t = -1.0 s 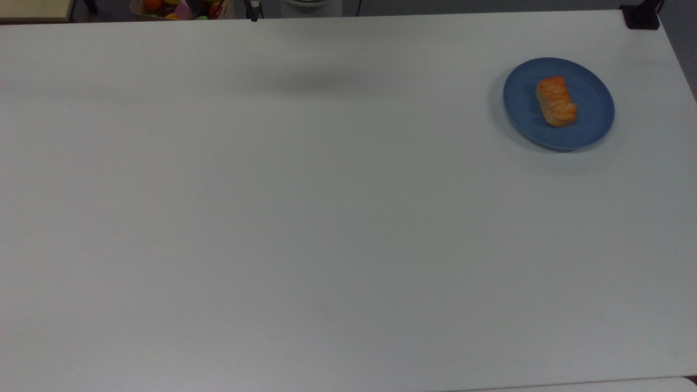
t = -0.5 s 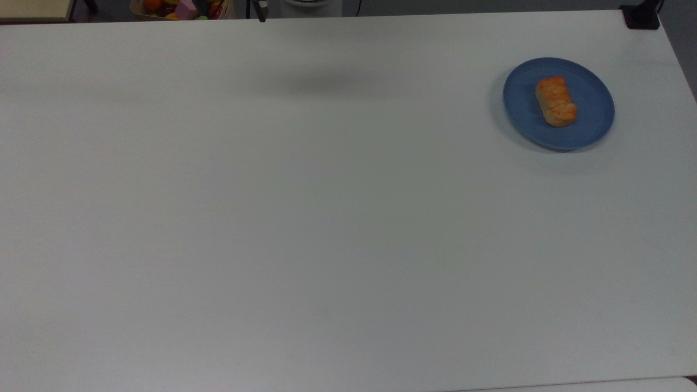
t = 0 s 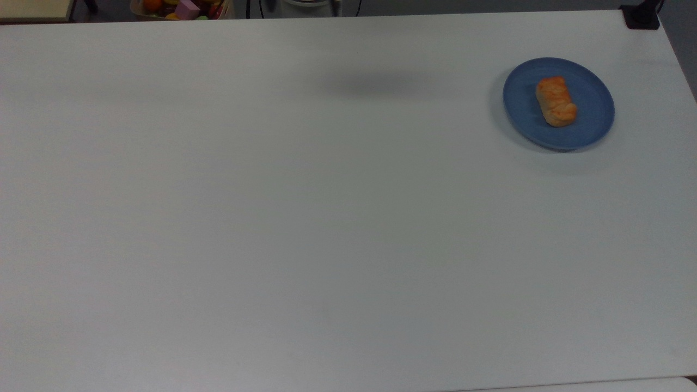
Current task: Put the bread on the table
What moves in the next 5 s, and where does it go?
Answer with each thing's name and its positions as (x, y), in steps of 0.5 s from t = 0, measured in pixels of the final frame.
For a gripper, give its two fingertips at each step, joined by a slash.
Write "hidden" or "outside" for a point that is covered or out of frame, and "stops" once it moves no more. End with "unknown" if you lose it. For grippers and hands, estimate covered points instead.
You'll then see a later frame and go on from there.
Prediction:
golden bread roll: (556, 101) (556, 101) (556, 101) (556, 101) (559, 101) (556, 103) (573, 102) (571, 81) (513, 93) (413, 150) (338, 207)
gripper: (276, 11)/(334, 14) outside (526, 36)/(584, 30) (529, 85)/(577, 83) (531, 96)/(567, 95) (548, 103)/(555, 103) (568, 100)/(573, 100) (572, 73)/(579, 73) (506, 85)/(513, 85) (402, 151)/(409, 151) (328, 201)/(334, 202)

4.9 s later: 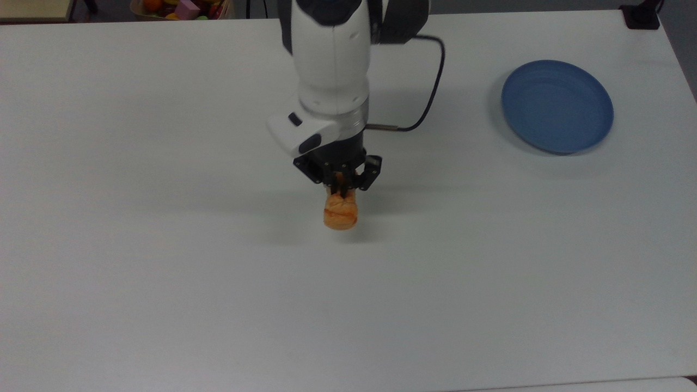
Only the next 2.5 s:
golden bread roll: (341, 200) (329, 228) (335, 232) (345, 234) stops
gripper: (336, 195)/(343, 195) (324, 225)/(329, 226) (315, 229)/(336, 232) (298, 224)/(345, 231) (274, 194)/(325, 204) (251, 98)/(304, 110)

